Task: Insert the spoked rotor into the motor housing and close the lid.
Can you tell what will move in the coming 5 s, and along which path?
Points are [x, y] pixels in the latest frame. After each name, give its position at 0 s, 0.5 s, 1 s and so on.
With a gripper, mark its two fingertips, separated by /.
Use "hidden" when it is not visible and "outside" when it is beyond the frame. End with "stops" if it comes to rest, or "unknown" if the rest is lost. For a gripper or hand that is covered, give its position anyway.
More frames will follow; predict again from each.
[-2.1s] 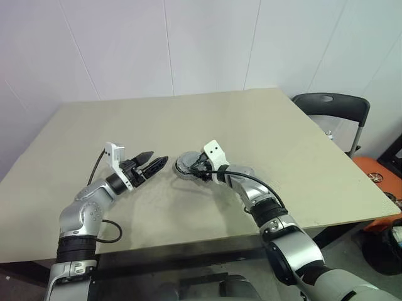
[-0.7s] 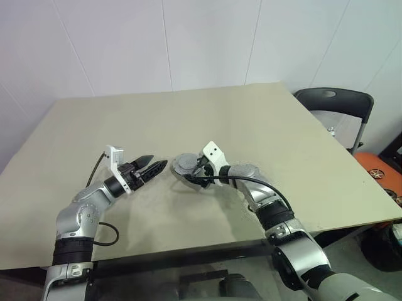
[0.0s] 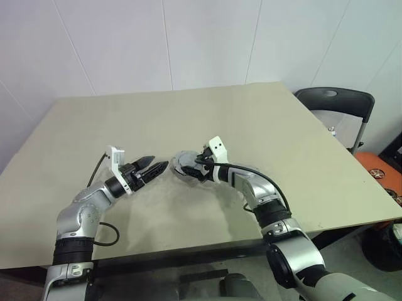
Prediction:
gray round motor lid: [187, 164] [186, 166] [187, 166] [187, 166] [186, 166] [186, 167] [189, 166] [197, 161] [202, 156] stops
gray round motor housing: [187, 168] [186, 169] [187, 169] [187, 169] [186, 169] [186, 170] [189, 169] [197, 165] [202, 160] stops
left gripper: [155, 157]/[169, 162] [155, 157]/[169, 162] [130, 156]/[144, 160] [115, 158]/[130, 163] [120, 159]/[135, 163] [139, 156]/[153, 162] [155, 155]/[168, 162] stops
right gripper: [195, 158]/[181, 168] [187, 159]/[177, 167] [186, 158]/[176, 166] [188, 157]/[178, 165] [188, 158]/[179, 166] [188, 159]/[179, 170] [191, 158]/[182, 170] [197, 153]/[188, 163] [202, 149]/[193, 157] stops

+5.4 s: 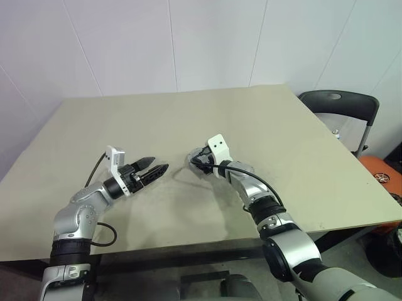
gray round motor lid: [201, 160] [201, 161] [203, 160] [204, 160] [205, 161] [209, 171] [210, 187] [210, 191] stops
gray round motor housing: [201, 164] [201, 164] [203, 164] [204, 164] [205, 165] [209, 174] [210, 191] [209, 195] stops
left gripper: [155, 157]/[168, 165] [155, 158]/[168, 166] [156, 159]/[170, 166] [157, 160]/[170, 166] [158, 160]/[171, 167] [158, 161]/[171, 167] [158, 161]/[171, 168] [159, 162]/[173, 170] [180, 168]/[189, 174] [200, 175]/[204, 178] [206, 184]/[208, 187]
right gripper: [200, 151]/[191, 161] [200, 152]/[190, 162] [202, 150]/[192, 160] [202, 151]/[193, 160] [203, 152]/[195, 161] [212, 161]/[200, 173] [213, 175]/[204, 191] [212, 179]/[203, 197] stops

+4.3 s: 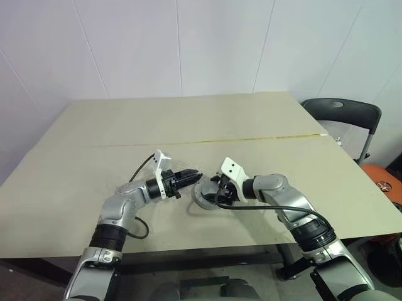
gray round motor lid: [209, 191] [209, 192] [212, 193] [215, 193] [217, 193] [195, 194] [192, 195] [188, 196] stops
gray round motor housing: [208, 195] [208, 196] [211, 197] [214, 198] [216, 198] [194, 198] [191, 198] [188, 199] stops
left gripper: [198, 171]/[203, 174] [204, 180]/[206, 183] [206, 185]/[209, 187] [207, 185]/[209, 188] [207, 186]/[209, 189] [199, 183]/[201, 186] [187, 185]/[190, 188] [176, 187]/[178, 190] [170, 190]/[172, 193] stops
right gripper: [210, 179]/[203, 197] [212, 179]/[203, 197] [220, 179]/[210, 195] [228, 187]/[223, 195] [232, 192]/[229, 194] [196, 189]/[193, 193] [196, 189]/[193, 191] [196, 189]/[193, 189] [196, 190]/[194, 189] stops

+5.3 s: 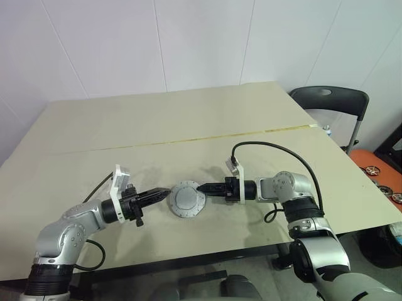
gray round motor lid: [187, 199] [183, 163] [179, 142] [178, 145] [177, 149] [177, 151] [177, 152] [163, 149] [143, 151] [115, 162] [88, 172]
gray round motor housing: [187, 201] [183, 165] [179, 145] [178, 148] [177, 151] [177, 153] [177, 154] [163, 151] [143, 154] [116, 165] [89, 176]
left gripper: [169, 189]/[171, 191] [150, 167]/[153, 166] [154, 161]/[157, 157] [160, 159]/[162, 155] [167, 157]/[169, 152] [172, 157]/[174, 152] [172, 157]/[174, 153] [159, 155]/[160, 149] [139, 154]/[141, 149] [115, 161]/[114, 155] [90, 169]/[87, 161]
right gripper: [199, 190]/[196, 188] [197, 161]/[195, 157] [194, 143]/[192, 139] [193, 146]/[191, 142] [192, 149]/[189, 145] [192, 151]/[189, 146] [192, 152]/[189, 145] [188, 154]/[184, 146] [185, 156]/[180, 148] [184, 157]/[179, 150] [183, 159]/[178, 151]

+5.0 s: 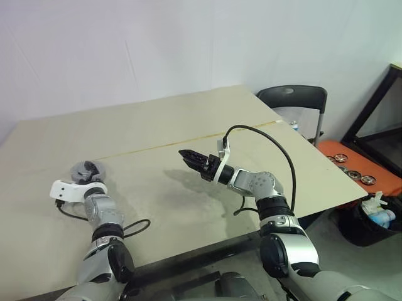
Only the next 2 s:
gray round motor lid: [88, 172] [93, 170] [103, 163] stops
gray round motor housing: [89, 176] [94, 173] [104, 167] stops
left gripper: [90, 169]/[87, 161] [80, 169]/[82, 155] [80, 142]/[106, 134] [118, 144]/[141, 146] [148, 145]/[169, 156]
right gripper: [183, 159]/[178, 151] [181, 161]/[177, 155] [179, 167]/[176, 165] [204, 152]/[193, 157] [225, 140]/[207, 150]

